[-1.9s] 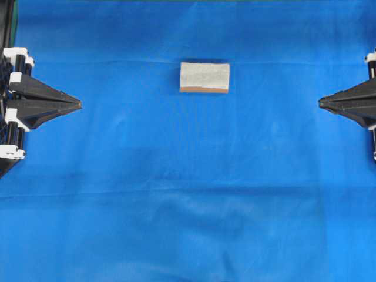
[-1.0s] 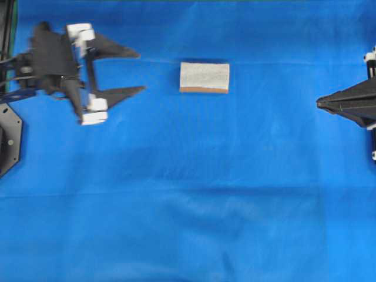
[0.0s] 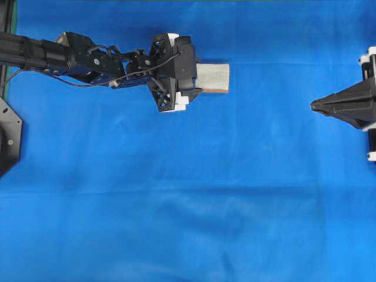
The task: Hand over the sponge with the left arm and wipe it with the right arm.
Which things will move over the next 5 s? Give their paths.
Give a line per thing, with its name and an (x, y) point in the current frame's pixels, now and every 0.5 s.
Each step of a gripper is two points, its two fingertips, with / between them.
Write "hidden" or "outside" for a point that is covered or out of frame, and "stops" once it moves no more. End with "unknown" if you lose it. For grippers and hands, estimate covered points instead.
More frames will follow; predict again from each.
grey and orange sponge: (204, 78) (204, 79) (204, 73) (200, 115) (200, 118) stops
robot's left gripper: (201, 59)/(204, 96) (195, 73)/(196, 85) (197, 68)/(198, 80) (195, 109)/(194, 123) (194, 114)/(193, 128) (193, 114)/(193, 128) (193, 115)/(193, 128) (193, 116)/(193, 129) (193, 118)/(193, 128) (183, 98)/(182, 142) (137, 92)/(134, 139)
robot's right gripper: (319, 113)/(318, 99) (318, 113)/(317, 99) (315, 110)/(314, 97) (304, 99)/(305, 86) (298, 98)/(298, 86) (260, 133)/(258, 83) (217, 136)/(218, 91) (202, 140)/(205, 98) (204, 130)/(205, 108) (210, 129)/(211, 106) (213, 129)/(214, 106)

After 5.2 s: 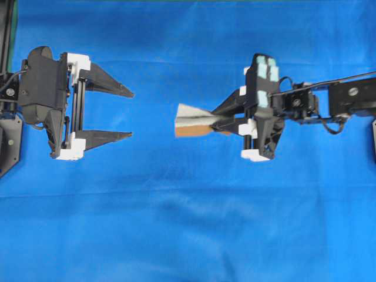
grey and orange sponge: (201, 121) (205, 135) (208, 125) (217, 84) (211, 108) (206, 147) (205, 157) (206, 149) (207, 141) (208, 131) (209, 121)
robot's right gripper: (212, 132)/(213, 110) (214, 146)/(215, 127) (215, 133)/(217, 115) (223, 85)/(228, 68) (218, 123)/(221, 106) (217, 177)/(215, 158) (218, 137)/(219, 119) (224, 87)/(229, 70) (220, 117)/(222, 99) (218, 178)/(217, 159) (217, 150)/(218, 131)

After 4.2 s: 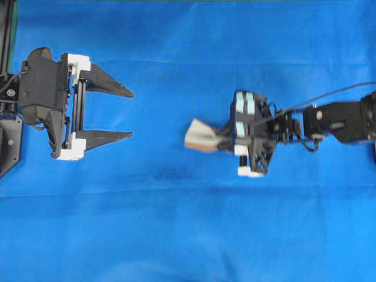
grey and orange sponge: (207, 137) (208, 127) (209, 116) (210, 108) (211, 111) (212, 114) stops
robot's left gripper: (134, 93)/(131, 139) (134, 93)/(131, 139) (133, 94)/(130, 140) (133, 94)/(130, 140) (133, 94)/(130, 141) (133, 94)/(130, 140) (133, 94)/(130, 140) (133, 94)/(130, 140) (123, 90)/(120, 137) (74, 83)/(68, 133) (50, 92)/(44, 139)
robot's right gripper: (218, 152)/(218, 133) (218, 181)/(216, 161) (217, 125)/(220, 107) (216, 119)/(218, 101) (217, 122)/(219, 104) (216, 135)/(220, 100) (218, 128)/(222, 90) (233, 112)/(239, 69) (245, 111)/(250, 66) (316, 104)/(320, 54) (341, 118)/(345, 73)

